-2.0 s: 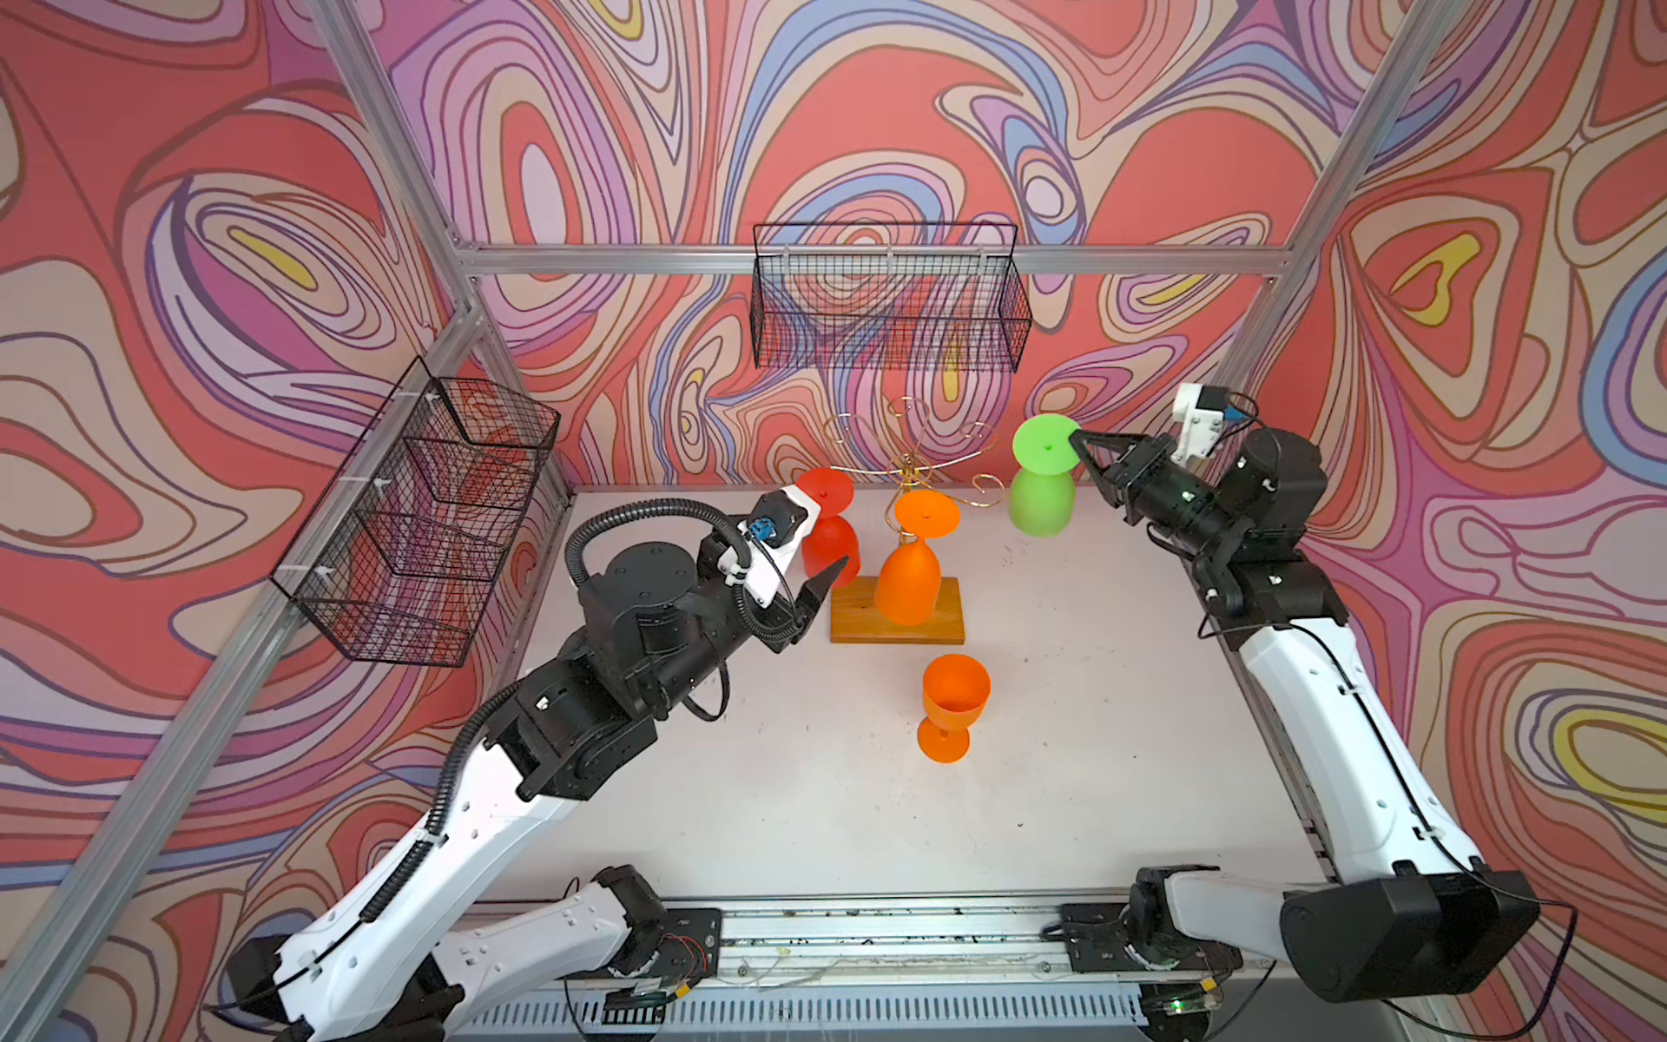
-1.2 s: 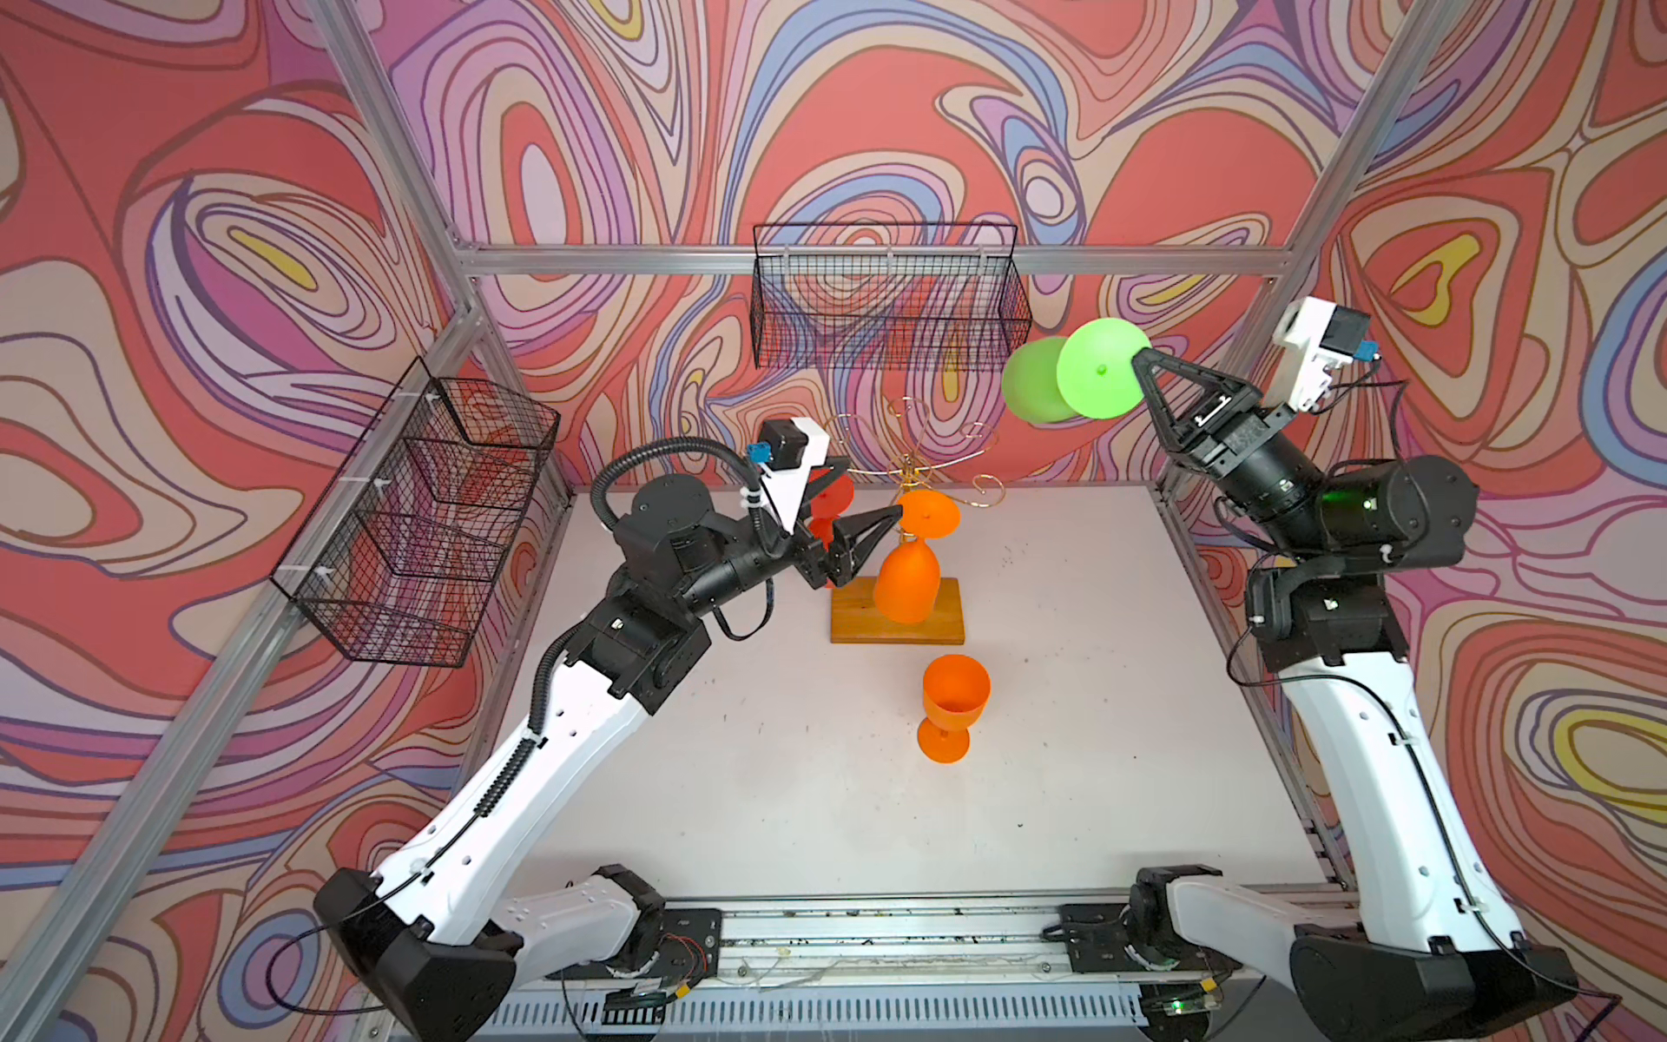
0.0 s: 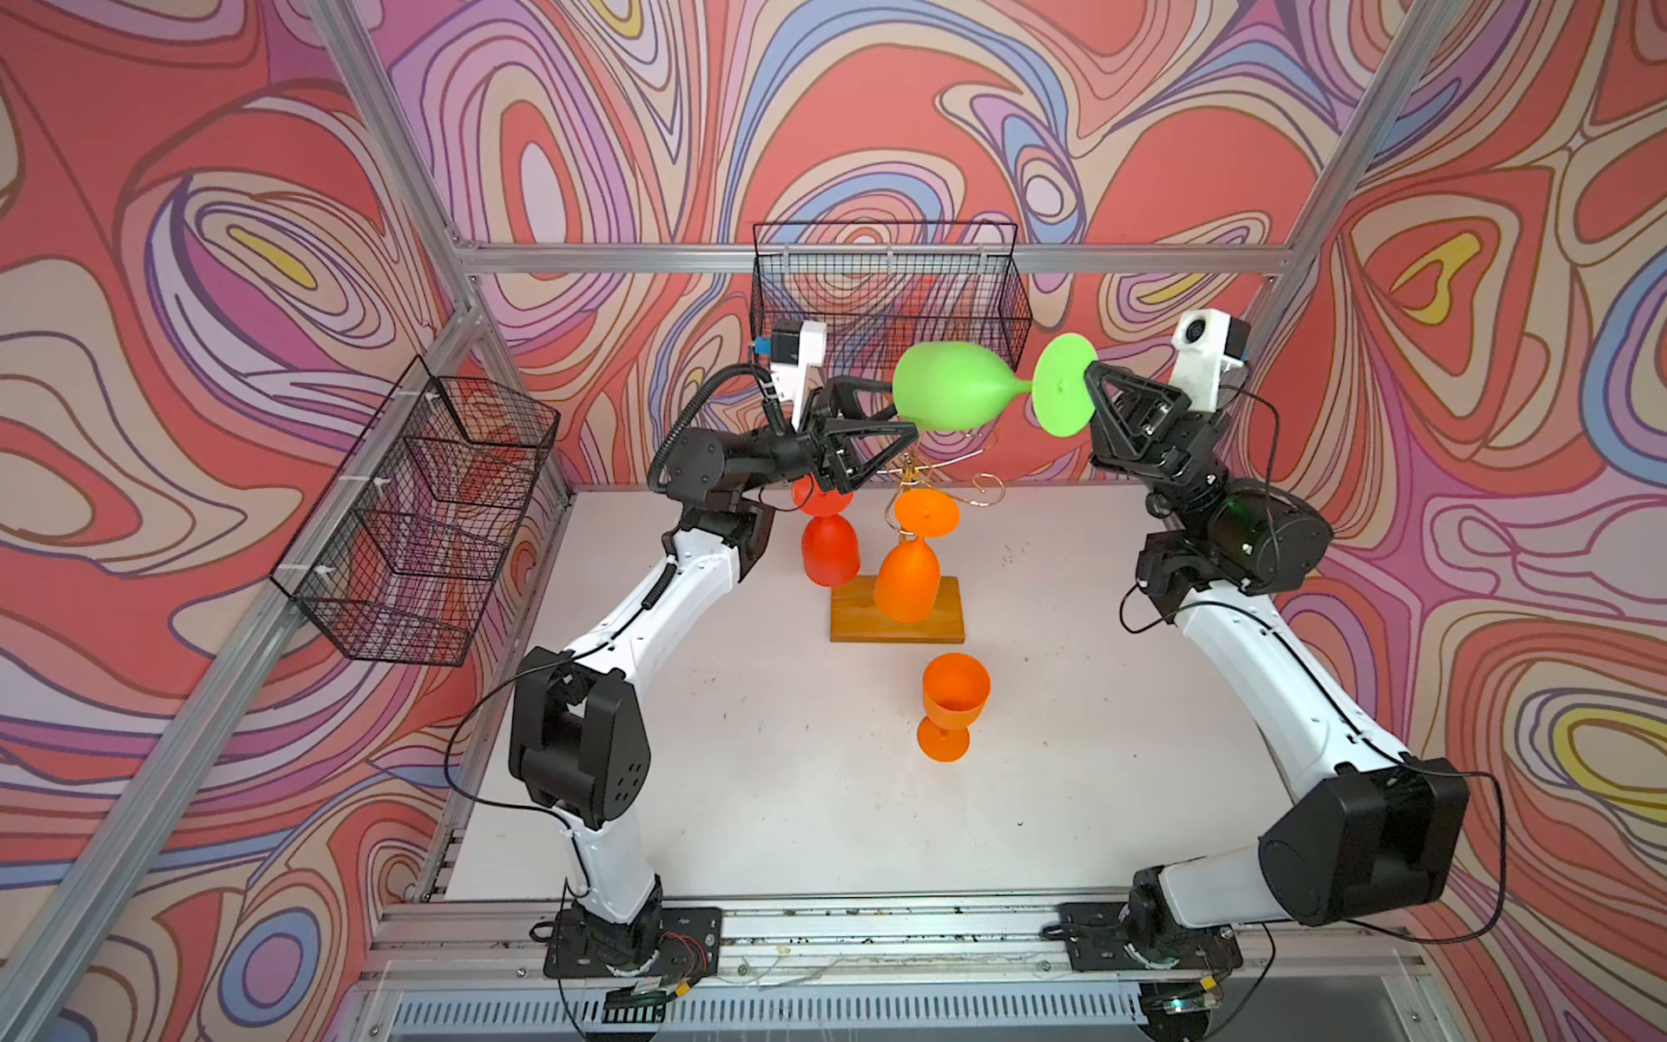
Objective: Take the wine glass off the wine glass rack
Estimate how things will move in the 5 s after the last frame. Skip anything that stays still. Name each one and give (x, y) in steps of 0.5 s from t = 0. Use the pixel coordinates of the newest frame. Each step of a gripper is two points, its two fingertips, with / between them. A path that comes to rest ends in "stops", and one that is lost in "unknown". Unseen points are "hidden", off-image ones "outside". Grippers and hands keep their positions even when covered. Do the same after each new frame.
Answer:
green wine glass: (982, 386) (961, 391) (946, 403) (928, 421) (920, 427) (950, 457) (985, 545) (1038, 613) (1055, 650) (1059, 680) (1053, 694)
robot's left gripper: (916, 394)/(914, 432) (908, 399)/(906, 422) (894, 417)/(893, 424) (889, 447)/(888, 449) (877, 453)/(877, 455) (902, 480)/(902, 482) (945, 573)/(946, 576) (998, 625)/(999, 627) (1031, 654)/(1031, 657) (1041, 695)/(1041, 697) (1034, 705)/(1034, 708)
robot's right gripper: (1090, 368)/(1090, 368) (1070, 370)/(1070, 370) (1055, 379)/(1055, 379) (1045, 391)/(1030, 395) (1079, 392)/(1052, 401) (1135, 396)/(1144, 405) (1157, 445)/(1182, 465) (1187, 462)/(1215, 486) (1210, 477)/(1239, 502) (1206, 484)/(1235, 510) (1214, 494)/(1243, 520)

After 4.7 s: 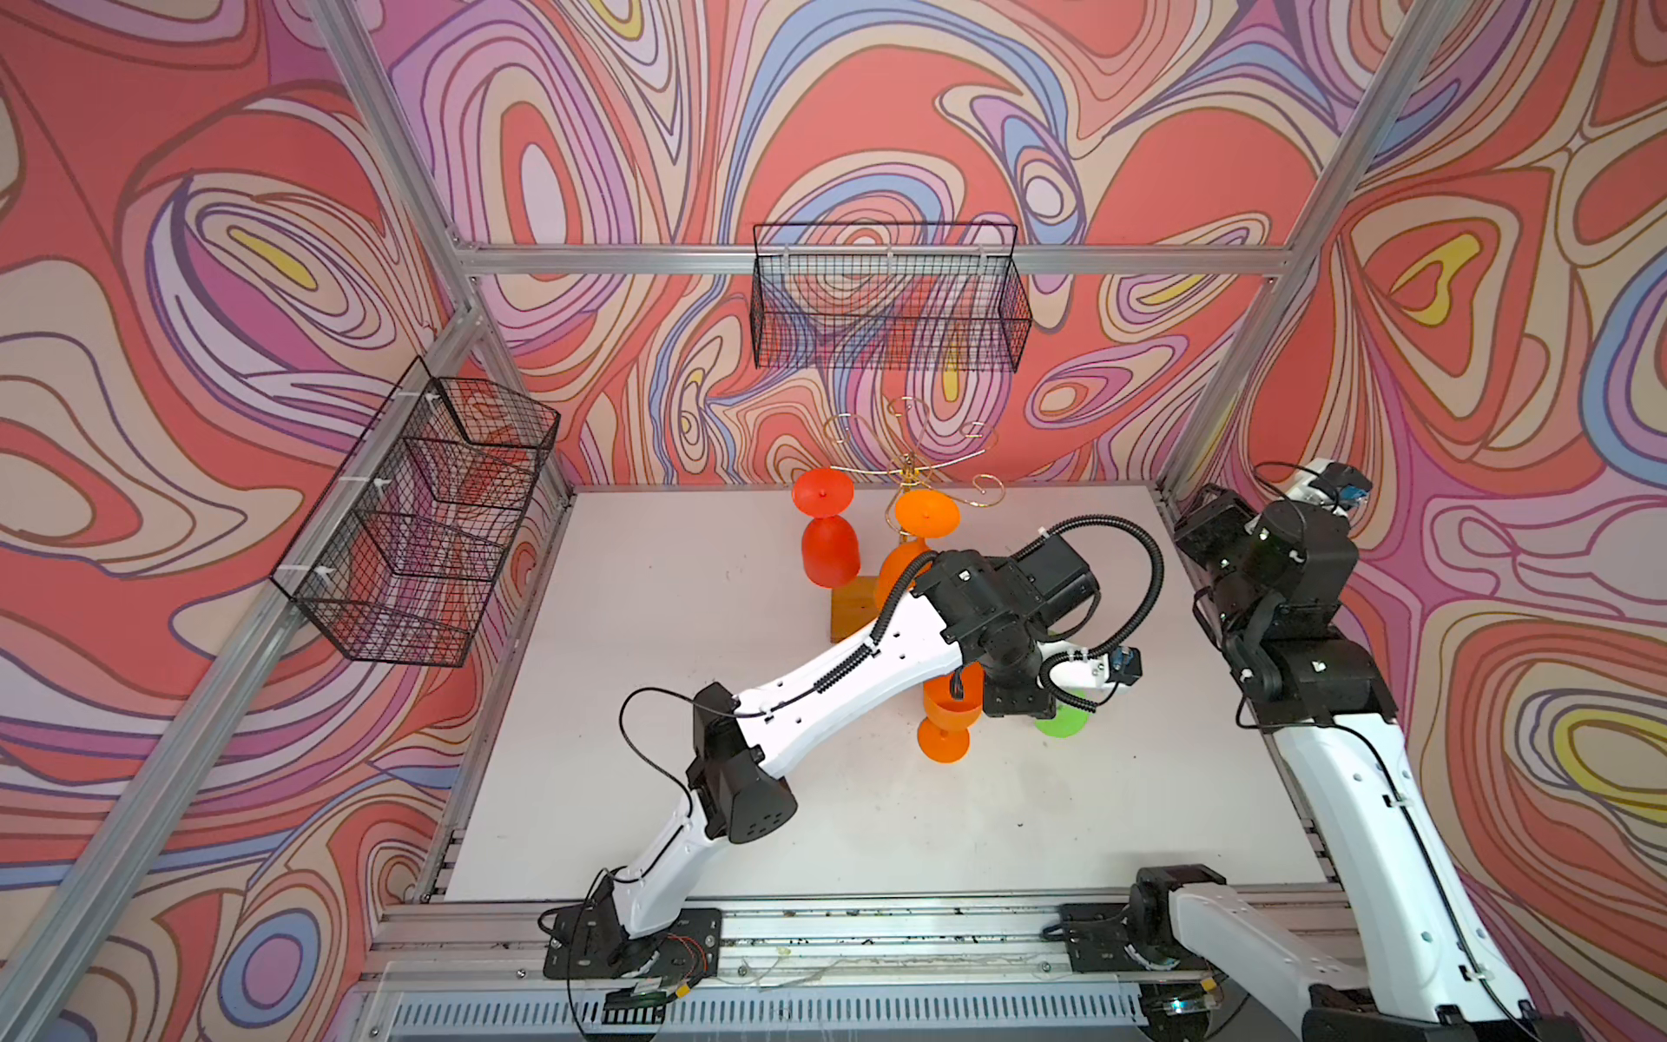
green wine glass: (1060, 693) (1049, 694) (1038, 695) (1036, 696) (1034, 700) stops
robot's left gripper: (1040, 700)/(1040, 703) (1034, 708)/(1034, 710) (1028, 709)/(1027, 711) (1026, 708)/(1026, 710) (1025, 714)/(1025, 717) (1026, 701)/(1024, 722) (1027, 675)/(1025, 725) (1035, 669)/(1035, 725) (1045, 658)/(1046, 722) (1038, 613)/(1044, 686) (858, 499)/(910, 561)
robot's right gripper: (1207, 487)/(1236, 513) (1223, 497)/(1254, 525) (1231, 499)/(1262, 528) (1229, 500)/(1261, 529) (1224, 502)/(1256, 530) (1221, 501)/(1252, 528) (1217, 501)/(1248, 528) (1214, 504)/(1244, 530) (1211, 504)/(1241, 529) (1204, 502)/(1234, 527) (1126, 478)/(1149, 498)

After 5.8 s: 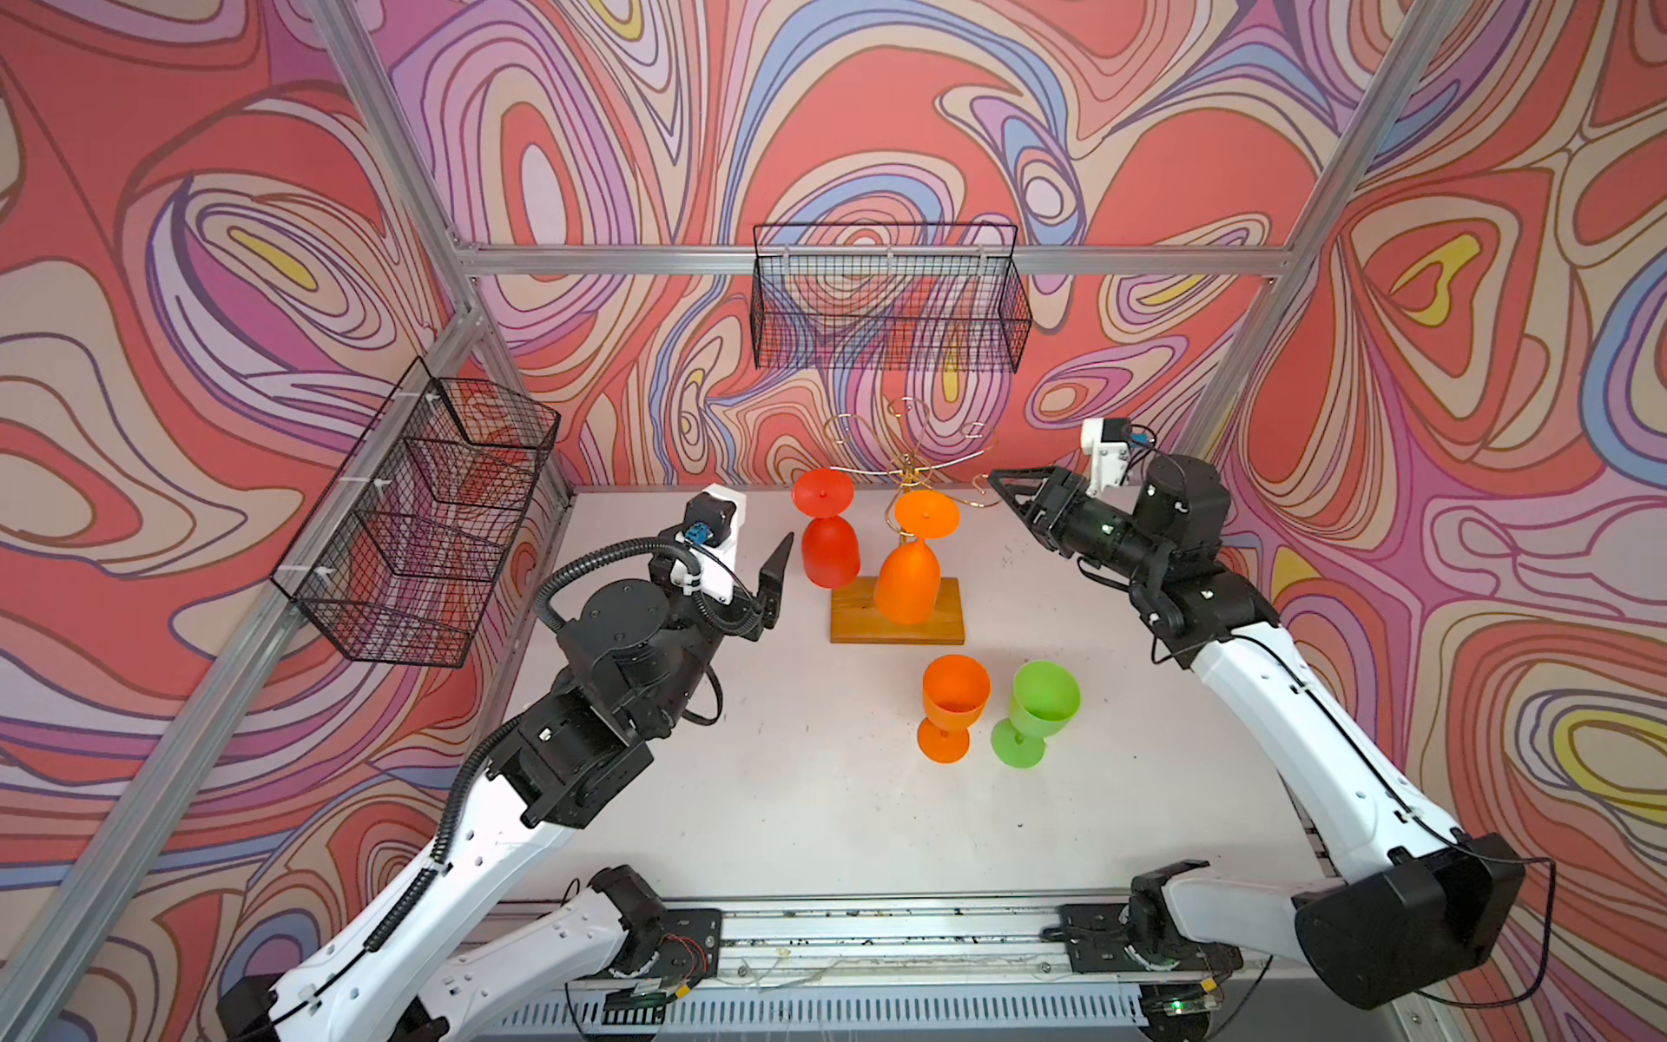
robot's right gripper: (992, 474)/(1002, 488) (975, 484)/(985, 499) (966, 492)/(975, 506) (953, 497)/(961, 511) (948, 503)/(954, 513) (946, 506)/(950, 513) stops

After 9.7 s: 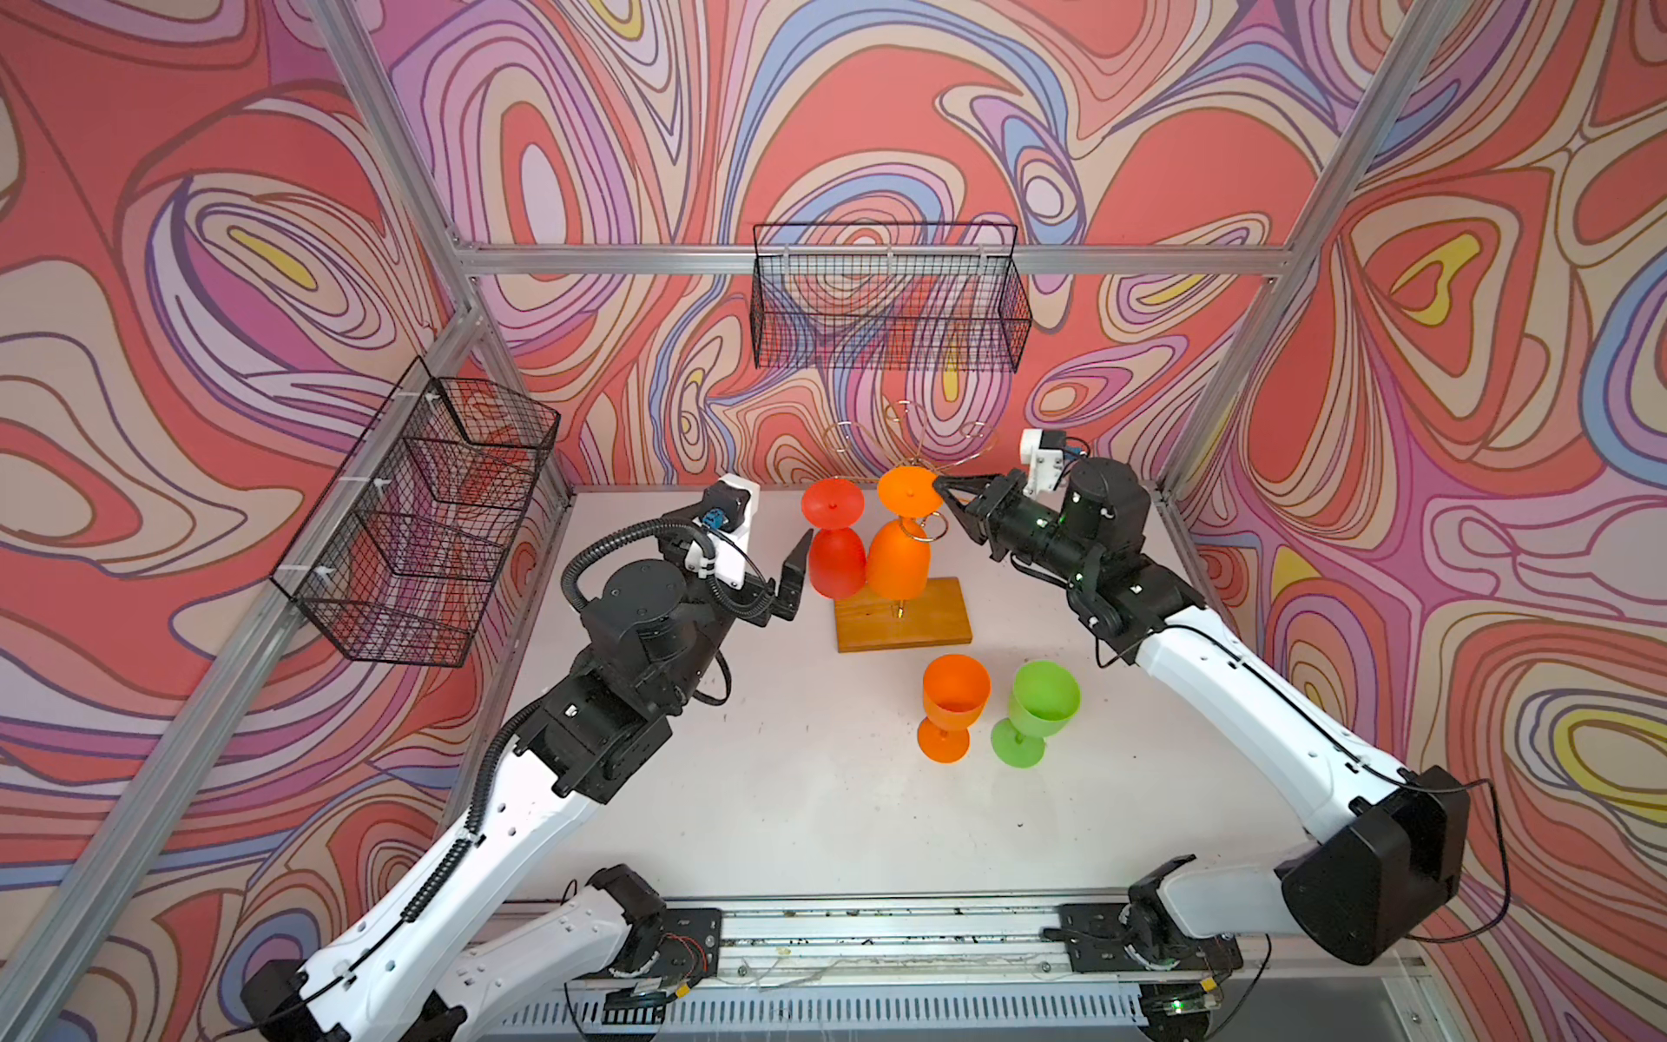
orange wine glass: (904, 534) (921, 530) (938, 525) (951, 524) (964, 529) (969, 518) (974, 492) (971, 470) (963, 455) (949, 437) (924, 422)
robot's left gripper: (720, 497)/(806, 531) (721, 497)/(807, 532) (721, 497)/(807, 532) (721, 497)/(807, 532) (724, 498)/(809, 533) (726, 498)/(811, 534) (736, 500)/(819, 538) (740, 500)/(823, 540) (756, 504)/(836, 546) (805, 490)/(873, 543) (803, 458)/(847, 510)
robot's right gripper: (938, 480)/(938, 480) (948, 477)/(948, 477) (960, 475)/(960, 475) (975, 468)/(975, 468) (991, 479)/(991, 479) (998, 477)/(998, 477) (1000, 443)/(1000, 443) (1006, 426)/(1006, 426) (1007, 414)/(1007, 414) (998, 392)/(998, 392) (986, 379)/(986, 379)

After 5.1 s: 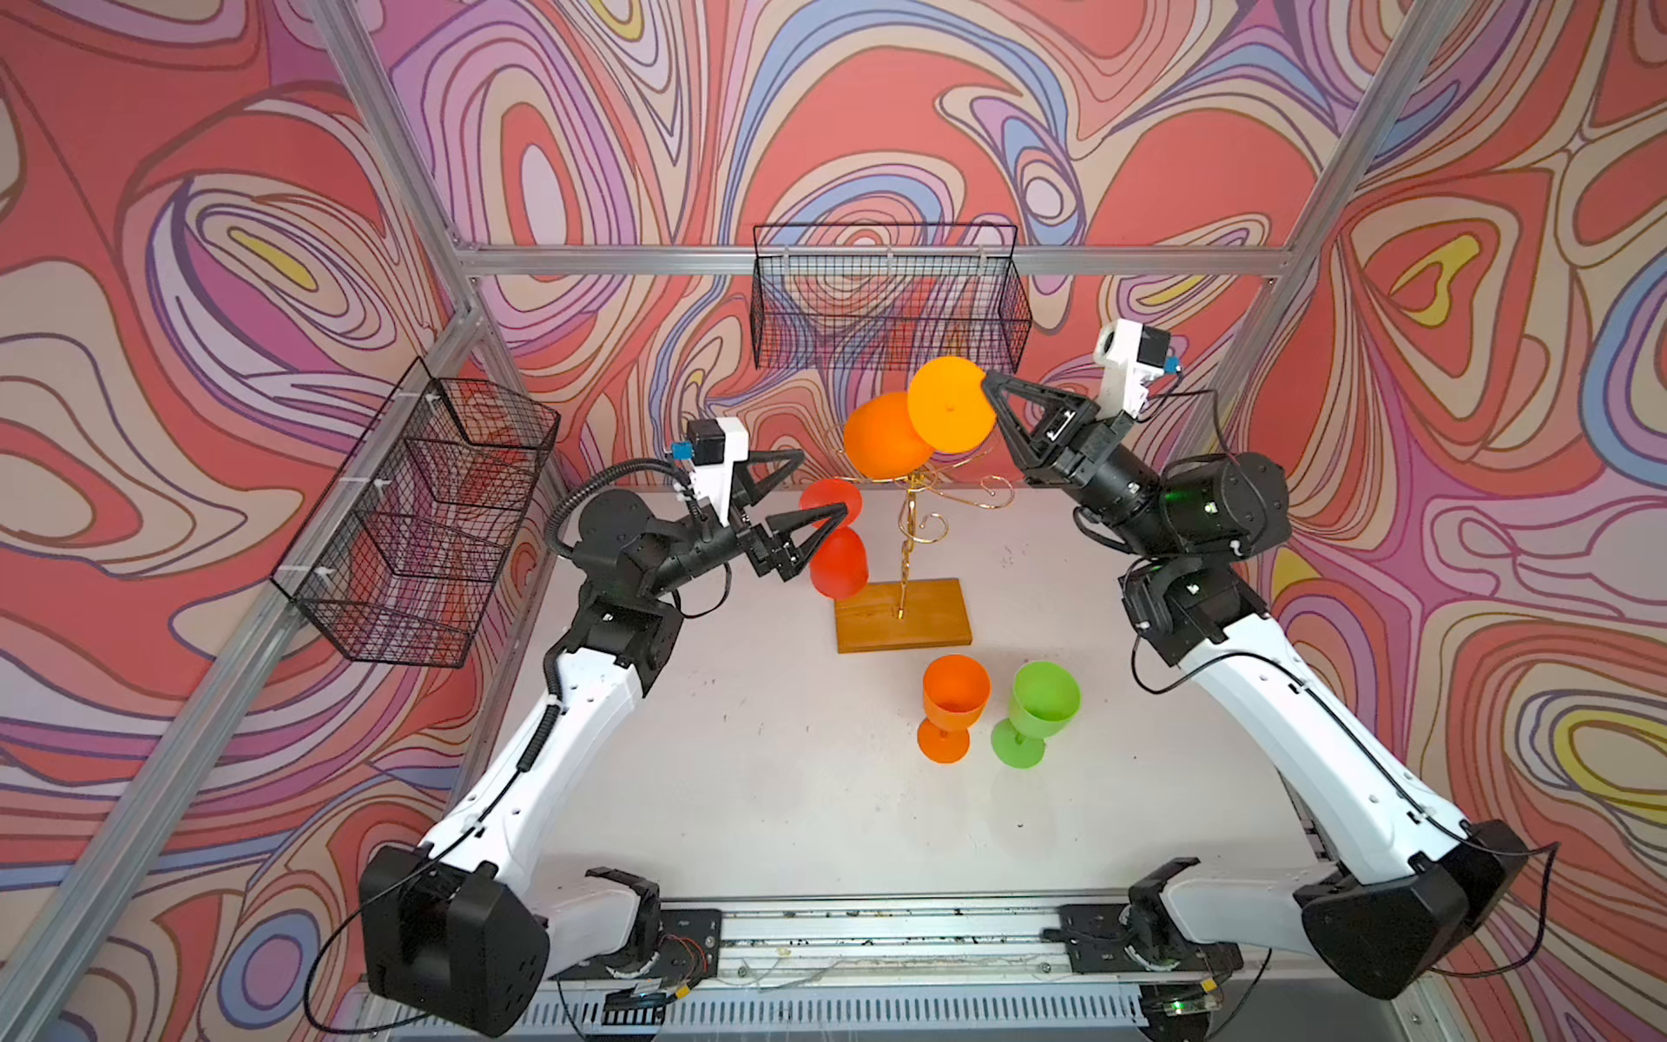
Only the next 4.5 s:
orange wine glass: (920, 419) (917, 417) (904, 415) (894, 414) (884, 414) (874, 414) (868, 411) (863, 407) (827, 496) (837, 600)
robot's left gripper: (805, 456)/(843, 507) (820, 420)/(829, 460) (826, 427)/(828, 467) (831, 430)/(831, 461) (833, 455)/(833, 457) (834, 461)/(834, 463) (829, 455)/(829, 457) (829, 445)/(830, 447) (803, 536)/(805, 537) (805, 633)/(807, 635)
robot's right gripper: (986, 378)/(986, 378) (996, 373)/(996, 373) (976, 373)/(976, 373) (966, 371)/(966, 371) (987, 355)/(987, 355) (986, 368)/(985, 370) (1008, 390)/(1009, 401) (1065, 415)/(1085, 424) (1062, 455)/(1096, 469) (1065, 463)/(1101, 478)

